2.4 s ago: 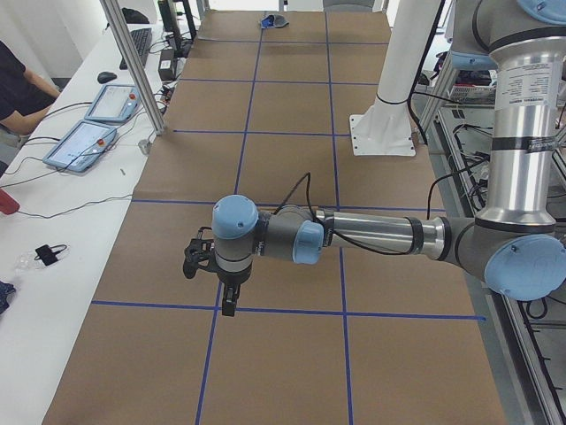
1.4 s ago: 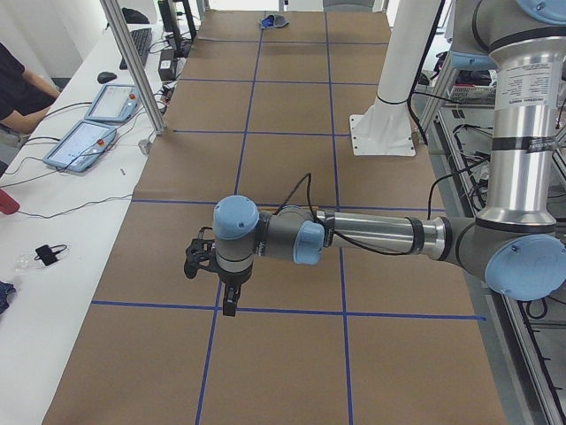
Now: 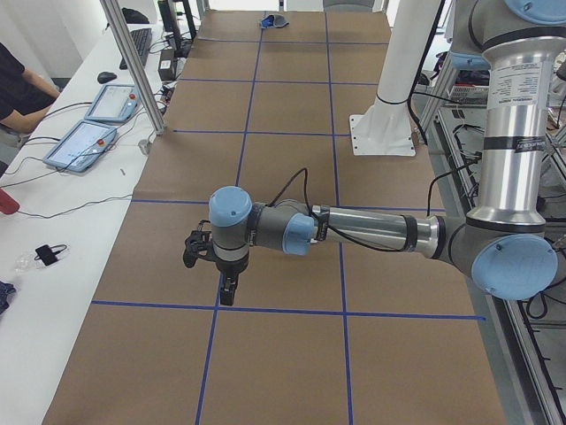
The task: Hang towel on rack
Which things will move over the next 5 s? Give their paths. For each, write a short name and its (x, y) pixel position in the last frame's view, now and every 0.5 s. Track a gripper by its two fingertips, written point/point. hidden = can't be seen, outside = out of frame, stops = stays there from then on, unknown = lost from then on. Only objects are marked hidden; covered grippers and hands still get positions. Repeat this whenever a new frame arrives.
blue and grey towel: (274, 21) (274, 21) (274, 21) (274, 21) (274, 21) (273, 20) (265, 21) (255, 21) (245, 22) (254, 33) (269, 47)
robot's left gripper: (230, 301)/(237, 271) (232, 302)/(238, 272) (232, 301)/(239, 271) (232, 300)/(238, 271) (232, 300)/(238, 271) (232, 300)/(238, 271) (230, 298)/(237, 269) (230, 298)/(236, 269) (223, 298)/(231, 269) (202, 247)/(207, 220) (214, 174)/(210, 152)
robot's right gripper: (283, 8)/(283, 1) (277, 14)/(276, 6) (273, 17)/(270, 8) (275, 23)/(271, 14) (275, 25)/(271, 15) (273, 23)/(271, 18) (259, 9)/(259, 9) outside (240, 5)/(240, 5) (254, 21)/(254, 21) (275, 37)/(274, 37)

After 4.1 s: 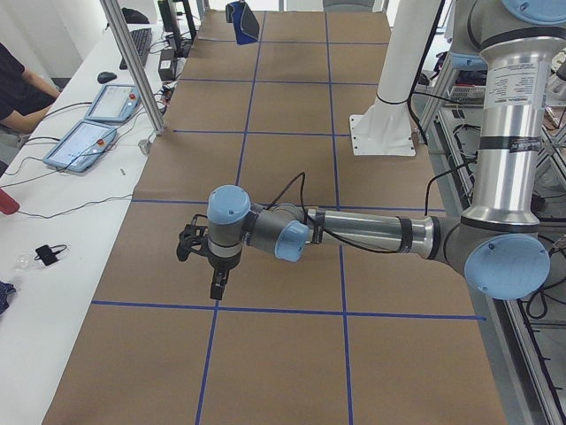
blue and grey towel: (243, 22) (257, 36) (272, 50) (282, 61) (286, 70) (289, 73) (290, 73) (290, 73) (290, 73) (278, 89) (263, 109)
robot's left gripper: (219, 295)/(227, 266) (203, 229)/(205, 203) (217, 163)/(212, 141) (238, 120)/(228, 101) (262, 89)/(249, 71) (273, 74)/(261, 56) (276, 74)/(265, 57) (274, 72)/(266, 60) (270, 67)/(270, 66) (267, 67)/(266, 66) (256, 74)/(256, 74)
robot's right gripper: (242, 9)/(241, 9) (258, 25)/(258, 25) (278, 40)/(278, 39) (286, 50)/(286, 50) (290, 57)/(289, 56) (291, 58)/(290, 58) (292, 57)/(291, 57) (292, 57)/(291, 57) (292, 57)/(291, 57) (296, 55)/(292, 51) (297, 44)/(288, 34)

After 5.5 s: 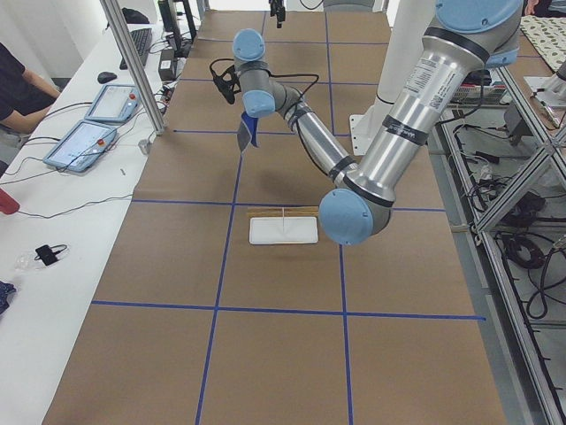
blue and grey towel: (248, 130) (257, 162) (265, 194) hidden hidden (273, 208) stops
robot's left gripper: (248, 96)/(248, 96) (255, 136)/(255, 136) (262, 182)/(261, 182) (269, 211)/(269, 211) (272, 226)/(271, 226) (272, 233)/(271, 232) (274, 255)/(261, 238) (258, 284)/(251, 256) (231, 303)/(236, 274) (231, 309)/(235, 277) (227, 309)/(231, 277)
robot's right gripper: (280, 29)/(274, 19) (268, 23)/(265, 13) (265, 19)/(264, 10) (265, 16)/(265, 8) (268, 17)/(267, 9) (268, 18)/(267, 10) (270, 19)/(270, 11) (271, 17)/(272, 9) (277, 8)/(278, 1) (285, 7)/(286, 1) (286, 8)/(287, 1)

